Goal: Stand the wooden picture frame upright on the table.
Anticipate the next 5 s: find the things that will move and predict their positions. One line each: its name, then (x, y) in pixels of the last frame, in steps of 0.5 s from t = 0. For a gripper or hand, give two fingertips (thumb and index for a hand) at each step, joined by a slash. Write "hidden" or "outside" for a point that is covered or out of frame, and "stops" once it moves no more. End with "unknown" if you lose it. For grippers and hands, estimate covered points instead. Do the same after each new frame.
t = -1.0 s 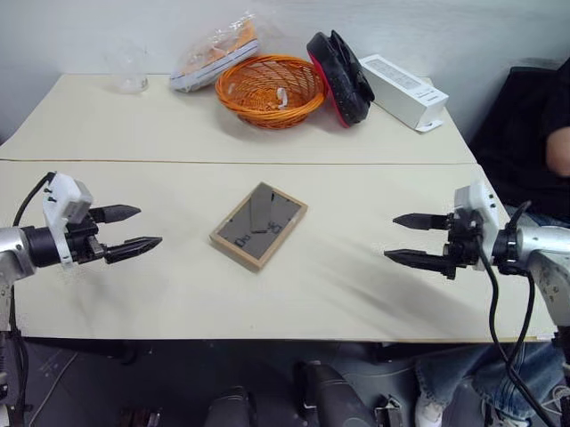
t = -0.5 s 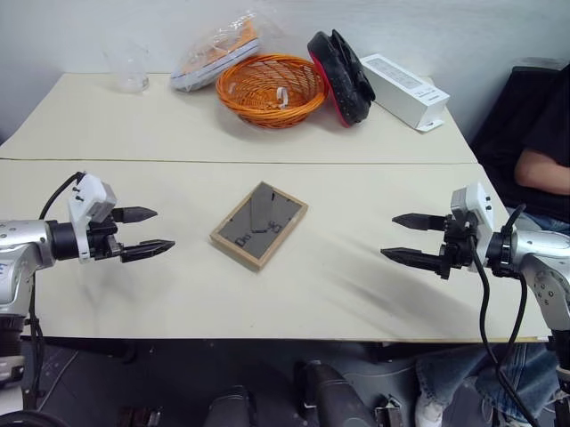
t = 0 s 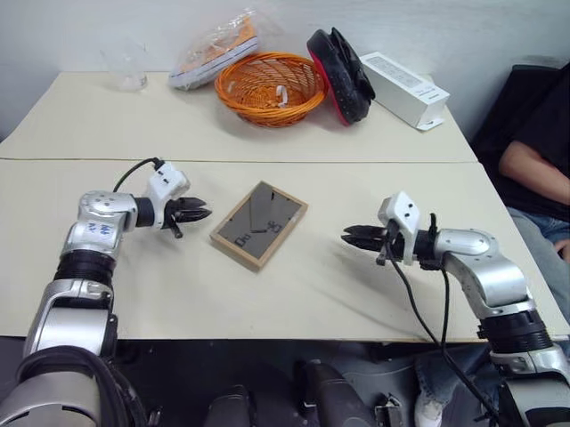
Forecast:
wooden picture frame: (259, 225) (283, 238) (285, 239) (288, 236) (292, 227) (295, 218) (292, 215) (290, 211) (293, 207) (282, 213) (281, 193)
left gripper: (207, 203)/(212, 213) (248, 241)/(250, 242) (255, 250)/(261, 249) (267, 256)/(275, 254) (277, 255)/(285, 252) (287, 254)/(295, 251) (285, 250)/(292, 247) (282, 247)/(289, 244) (285, 243)/(293, 240) (201, 217)/(217, 231) (191, 205)/(219, 237)
right gripper: (343, 230)/(340, 238) (321, 224)/(321, 226) (318, 240)/(318, 242) (318, 243)/(317, 249) (317, 218)/(310, 239) (317, 193)/(304, 229) (319, 194)/(310, 232) (343, 191)/(342, 232) (313, 185)/(314, 199) (299, 192)/(305, 202) (294, 213)/(285, 222)
human hand: (555, 249)/(566, 261) (555, 250)/(566, 262) (557, 252)/(567, 263) (558, 255)/(568, 266) (557, 254)/(567, 265) (556, 253)/(566, 263) (553, 250)/(564, 262) (550, 247)/(560, 261) (544, 243)/(556, 259) (536, 238)/(550, 259) (550, 253)/(562, 268)

